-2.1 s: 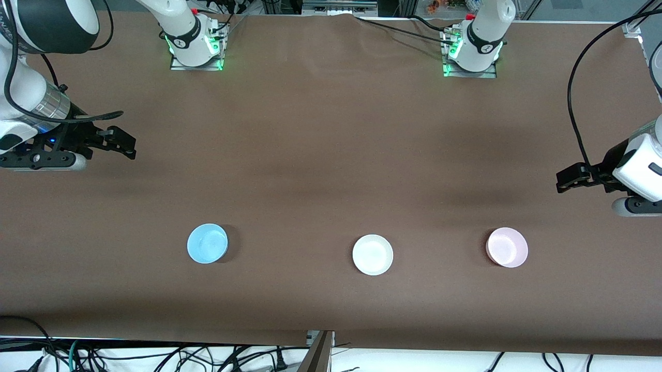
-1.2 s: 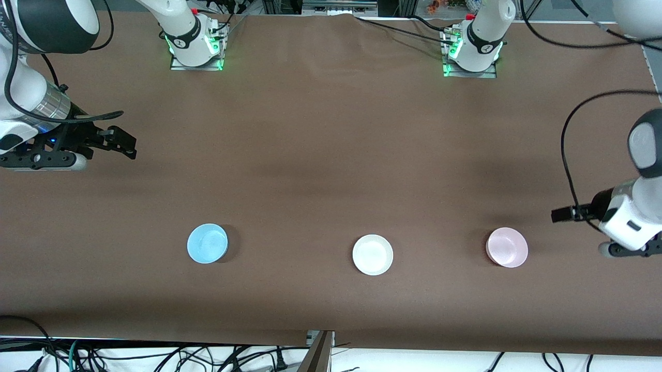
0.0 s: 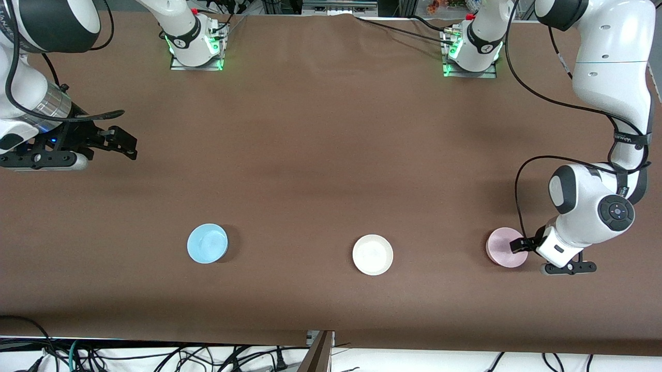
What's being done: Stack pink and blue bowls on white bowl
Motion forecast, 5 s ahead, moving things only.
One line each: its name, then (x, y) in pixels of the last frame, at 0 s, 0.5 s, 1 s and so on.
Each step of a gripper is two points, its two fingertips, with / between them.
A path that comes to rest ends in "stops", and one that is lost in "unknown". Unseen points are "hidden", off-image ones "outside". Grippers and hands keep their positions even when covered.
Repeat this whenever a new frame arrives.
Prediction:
pink bowl: (507, 247) (505, 247) (502, 249) (482, 250) (444, 247) (405, 246) (384, 250) (380, 260) (377, 258) stops
robot's left gripper: (514, 251)/(540, 249) (510, 249)/(530, 248) (518, 250)/(520, 250) (501, 250)/(502, 249) (448, 233)/(449, 233) (405, 227)/(405, 227) (399, 241)/(399, 240) (391, 247)/(391, 246) (390, 246)/(390, 246) (385, 244)/(386, 243) (385, 243)/(386, 242)

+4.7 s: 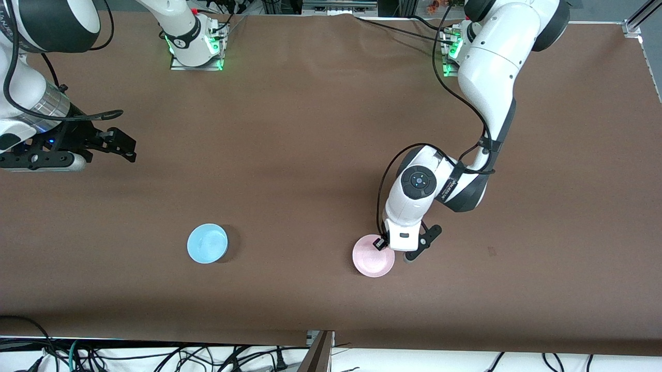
blue bowl: (207, 243) (207, 243) (207, 243) (207, 243) (207, 243) (207, 243) (207, 243) (210, 239) (254, 240) (308, 244) (357, 250)
robot's left gripper: (385, 243)/(386, 243) (386, 245)/(388, 243) (390, 256)/(400, 246) (392, 248)/(392, 248) (391, 247)/(391, 247) (409, 251)/(410, 251) (498, 249)/(499, 248) (560, 223)/(567, 221) (568, 183)/(577, 182) (545, 173)/(559, 171) (536, 178)/(560, 176)
robot's right gripper: (93, 159)/(132, 159) (93, 159)/(132, 159) (92, 160)/(132, 160) (112, 180)/(149, 180) (138, 211)/(172, 210) (162, 233)/(192, 232) (176, 240)/(197, 239) (190, 240)/(190, 240) (212, 238)/(213, 238) (295, 235)/(296, 236) (349, 240)/(349, 241)

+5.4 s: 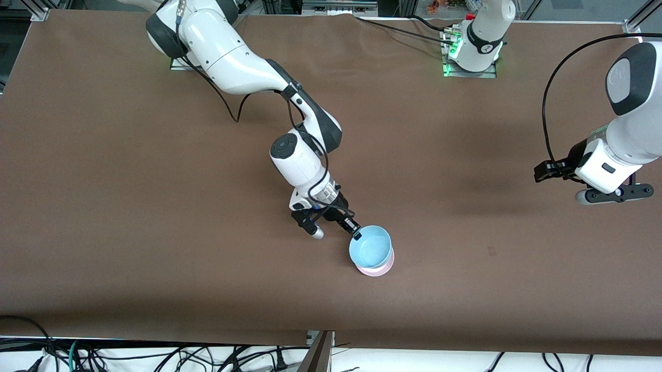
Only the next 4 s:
robot's right gripper: (357, 237)/(358, 238) (355, 240)/(356, 241) (356, 241)/(357, 242) (357, 241)/(358, 241) (355, 243)/(356, 244) (355, 242)/(357, 244) (357, 240)/(359, 242) (349, 238)/(360, 246) (285, 232)/(313, 244)

